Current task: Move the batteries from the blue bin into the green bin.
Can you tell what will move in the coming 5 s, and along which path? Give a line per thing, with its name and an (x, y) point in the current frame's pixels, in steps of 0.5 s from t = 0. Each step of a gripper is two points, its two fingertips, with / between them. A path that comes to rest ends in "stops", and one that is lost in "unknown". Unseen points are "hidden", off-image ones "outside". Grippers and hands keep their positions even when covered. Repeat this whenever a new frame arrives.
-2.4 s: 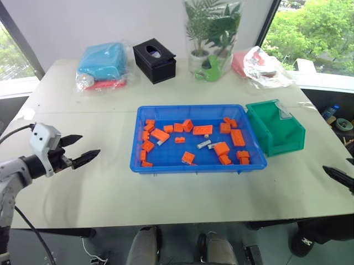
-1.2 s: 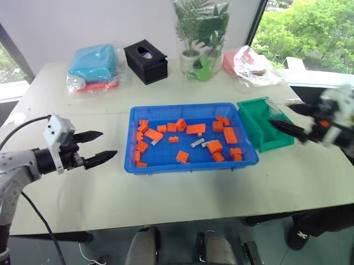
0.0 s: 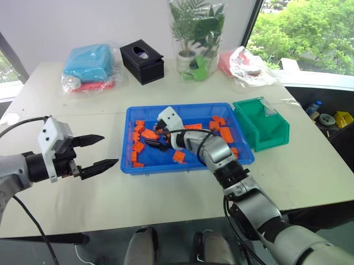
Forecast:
gray battery: (153, 140) (153, 140) (152, 140) (151, 140) (151, 140) (150, 141) (149, 142) (147, 145) (147, 145) (147, 145) hidden
long orange brick: (150, 135) (153, 133) (157, 130) (168, 140) (178, 151) (176, 151) (172, 151) (171, 151) hidden hidden (174, 147)
left gripper: (105, 137)/(119, 160) (105, 134)/(120, 156) (107, 132)/(121, 154) (109, 129)/(123, 151) (110, 129)/(125, 150) (107, 128)/(122, 150) (107, 127)/(122, 148) (108, 125)/(123, 146) (108, 125)/(123, 146) (106, 127)/(121, 148) (115, 127)/(128, 149)
right gripper: (154, 130)/(144, 140) (158, 129)/(151, 140) (162, 126)/(158, 137) (169, 126)/(162, 141) (162, 129)/(152, 145) (153, 136)/(147, 146) (150, 135)/(143, 143) (153, 132)/(151, 135) (146, 141)/(139, 151) (145, 141)/(140, 151) (155, 131)/(151, 136)

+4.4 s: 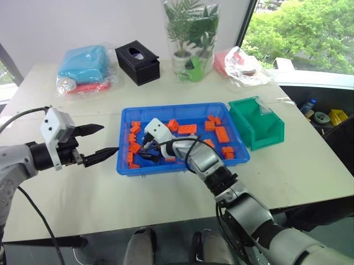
gray battery: (147, 145) hidden hidden hidden hidden hidden hidden hidden (251, 115) (248, 114) hidden
gray battery: hidden (192, 143) (191, 142) (192, 142) (193, 142) (193, 142) (193, 142) (224, 121) (258, 114) (263, 132) hidden
gray battery: hidden hidden (202, 143) (202, 143) (203, 143) (204, 143) (207, 147) (210, 150) stops
square orange brick: (208, 145) hidden (208, 146) (209, 146) (210, 146) (210, 146) (215, 148) (218, 149) stops
left gripper: (105, 127)/(119, 148) (113, 127)/(127, 149) (126, 129)/(138, 152) (134, 128)/(146, 152) (140, 127)/(152, 151) (139, 124)/(151, 149) (136, 123)/(150, 148) (138, 121)/(151, 147) (142, 119)/(154, 145) stops
right gripper: (143, 143)/(138, 153) (153, 133)/(148, 139) (176, 114)/(171, 120) (196, 108)/(186, 120) (205, 107)/(195, 125) (188, 123)/(190, 144) (189, 136)/(189, 148) (222, 120)/(220, 126) (259, 100)/(252, 107) (238, 107)/(227, 118) (200, 119)/(194, 131)

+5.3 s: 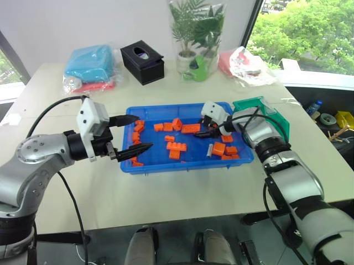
gray battery: (196, 131) (194, 131) hidden (194, 130) (194, 130) (193, 130) (193, 130) (192, 130) hidden (262, 129) hidden
long orange brick: (191, 129) (187, 126) (147, 137) (145, 143) (145, 143) (145, 143) (145, 143) (147, 142) stops
square orange brick: (176, 124) (174, 124) hidden (164, 122) (164, 122) (164, 122) (164, 122) (166, 122) stops
left gripper: (140, 118)/(153, 144) (139, 116)/(153, 142) (139, 114)/(153, 140) (141, 116)/(154, 142) (142, 116)/(155, 143) (139, 115)/(153, 141) (139, 113)/(153, 139) (141, 113)/(154, 139) (145, 114)/(158, 140) (152, 114)/(163, 140) (152, 117)/(164, 143)
right gripper: (197, 122)/(193, 134) (194, 120)/(188, 130) (155, 127)/(152, 141) (201, 115)/(195, 133) (197, 118)/(191, 137) (197, 122)/(191, 139) (195, 122)/(188, 137) (213, 116)/(206, 125) (252, 100)/(245, 104) (258, 107)/(245, 118) (213, 131)/(205, 152)

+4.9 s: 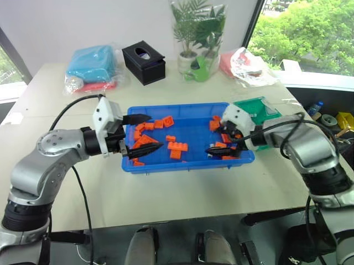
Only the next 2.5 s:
gray battery: (211, 150) (211, 150) (210, 149) (210, 146) (229, 137) (261, 135)
right gripper: (215, 130)/(205, 151) (209, 134)/(206, 156) (209, 138)/(206, 158) (212, 138)/(209, 153) (233, 119)/(225, 134) (268, 99)/(254, 114)

